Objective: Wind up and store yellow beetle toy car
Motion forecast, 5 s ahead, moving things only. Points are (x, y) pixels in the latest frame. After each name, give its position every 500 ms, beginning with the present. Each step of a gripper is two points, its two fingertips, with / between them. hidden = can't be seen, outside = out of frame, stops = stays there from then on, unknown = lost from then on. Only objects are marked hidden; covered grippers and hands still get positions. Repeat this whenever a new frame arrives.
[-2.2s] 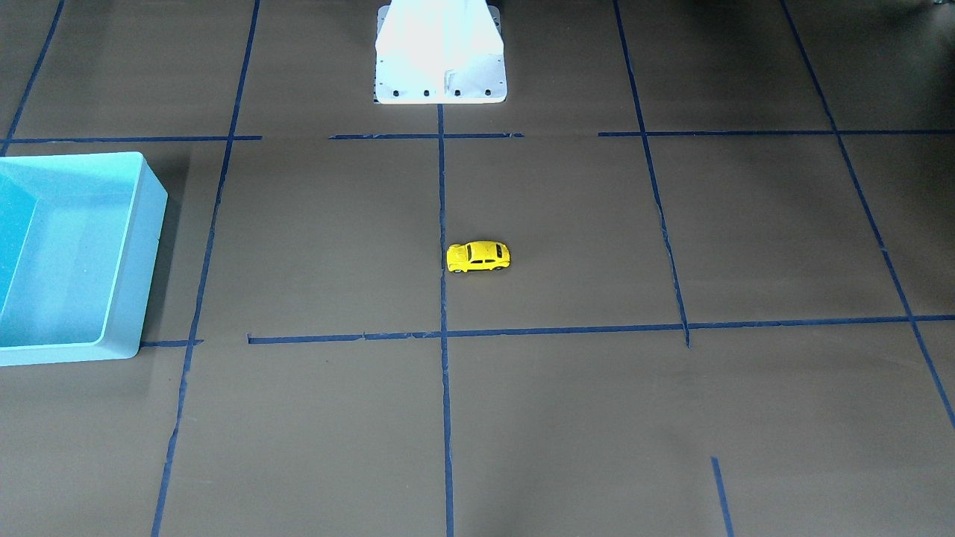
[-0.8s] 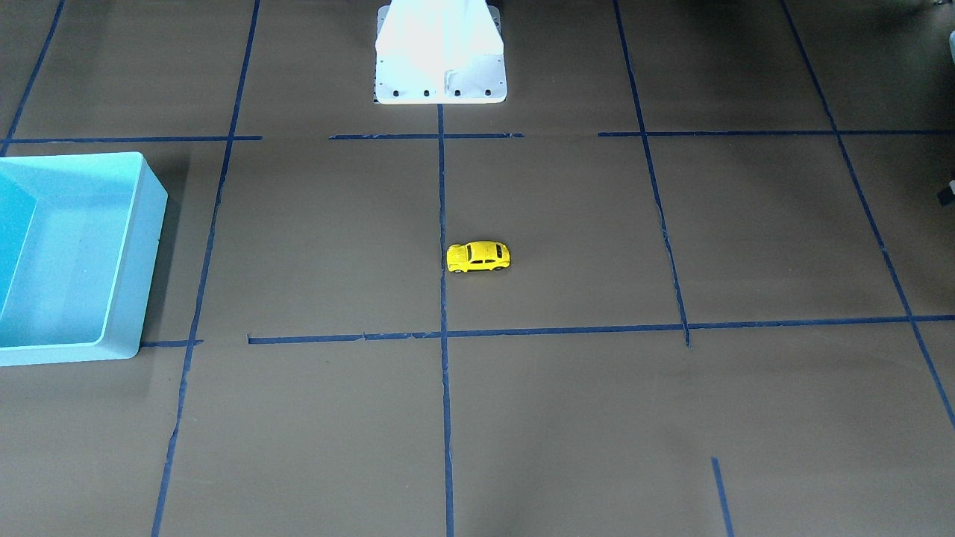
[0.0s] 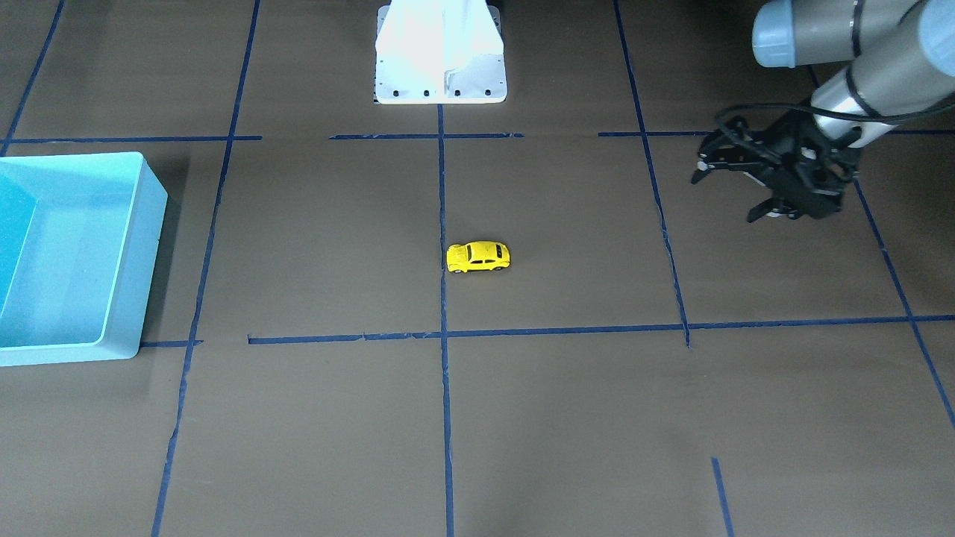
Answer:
yellow beetle toy car: (479, 257) (479, 257) (479, 257) (479, 257) (479, 257) (479, 257) (479, 257) (479, 257) (474, 256) (466, 256) (458, 255)
robot's left gripper: (741, 216)/(689, 180) (557, 184)/(522, 137) (460, 183)/(439, 132) (458, 213)/(457, 165) (467, 250)/(472, 204) (455, 275)/(459, 230) (455, 278)/(458, 234) (456, 279)/(458, 235) (459, 280)/(461, 244) (460, 279)/(462, 254) (430, 270)/(429, 245)

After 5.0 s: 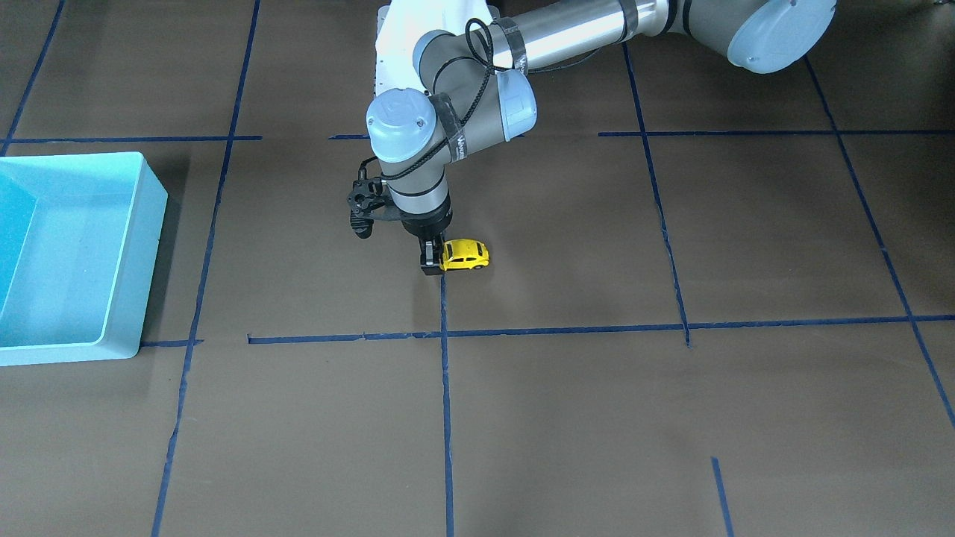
yellow beetle toy car: (458, 255) (433, 248) (426, 252) (429, 256) (432, 258) (436, 260) (438, 258) (439, 256) (444, 255) (456, 259) (468, 263)
robot's left gripper: (430, 270)/(429, 245) (409, 262)/(409, 236) (405, 266)/(407, 241) (408, 272)/(412, 248) (412, 274)/(415, 249) (416, 275)/(419, 250) (418, 274)/(421, 249) (417, 269)/(420, 244) (421, 268)/(423, 243) (431, 274)/(433, 249) (445, 279)/(447, 254)

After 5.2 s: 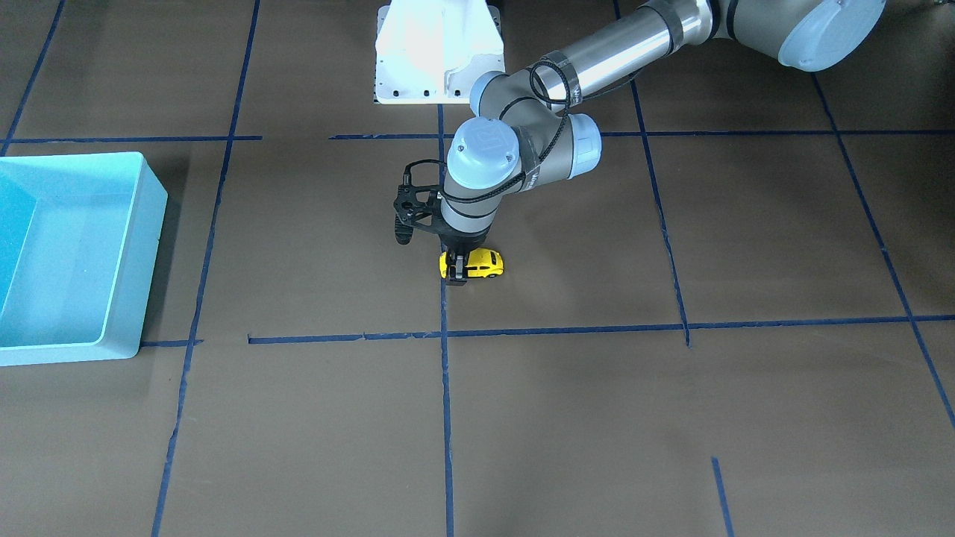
yellow beetle toy car: (472, 264) (484, 265) (496, 266) (509, 266) (522, 267) (517, 267) (432, 269) (308, 272) (226, 274) (185, 276) (185, 276)
robot's left gripper: (450, 281)/(452, 255) (465, 282)/(466, 257) (477, 282)/(478, 257) (490, 283)/(491, 257) (502, 283)/(503, 258) (506, 283)/(508, 256) (510, 292)/(514, 246) (509, 291)/(513, 246) (511, 292)/(515, 246) (579, 311)/(572, 261) (668, 335)/(647, 284)

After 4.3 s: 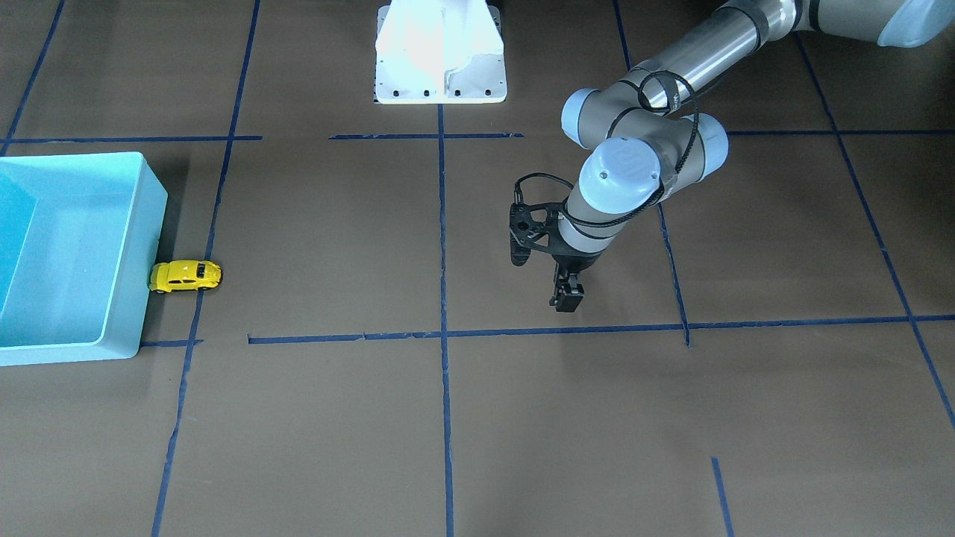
robot's left gripper: (547, 302)/(546, 254) (635, 327)/(619, 277) (734, 334)/(704, 284) (853, 318)/(803, 280) outside/(913, 261) outside outside outside outside stops
robot's right gripper: outside outside (23, 238)/outside (68, 219)/(10, 269) (123, 206)/(90, 260) (157, 212)/(140, 264) (171, 213)/(161, 263) (180, 216)/(173, 266) (178, 226)/(169, 276) (180, 241)/(170, 290) (186, 242)/(177, 291)

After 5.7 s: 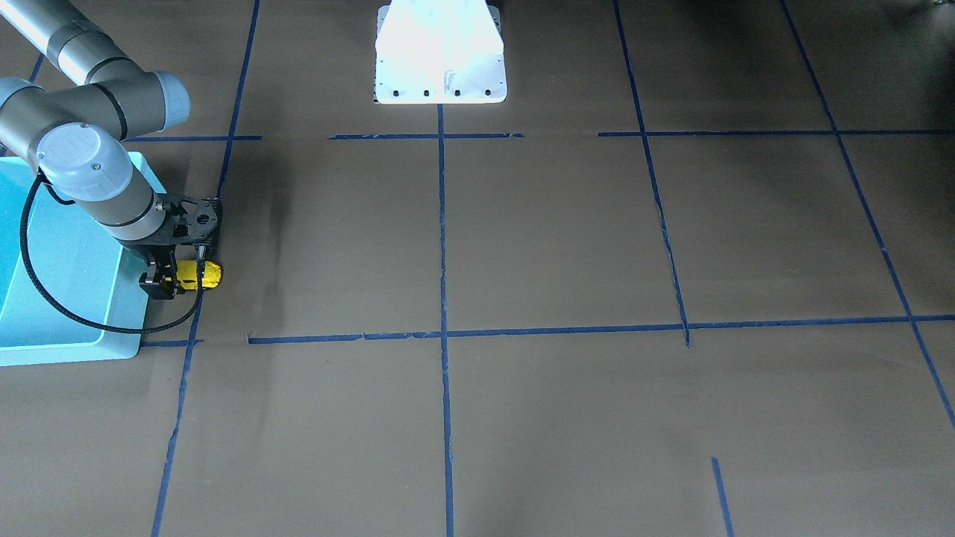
yellow beetle toy car: (185, 276) (199, 268) (187, 258) (120, 244) (54, 230) (50, 233) (79, 244) (89, 250) stops
robot's right gripper: (189, 248)/(183, 291) (199, 265)/(196, 289) (207, 246)/(201, 272) (115, 204)/(106, 232) (32, 201)/(24, 228) (51, 239)/(41, 264) (87, 241)/(80, 265) (89, 236)/(81, 268) (70, 224)/(50, 274) outside outside

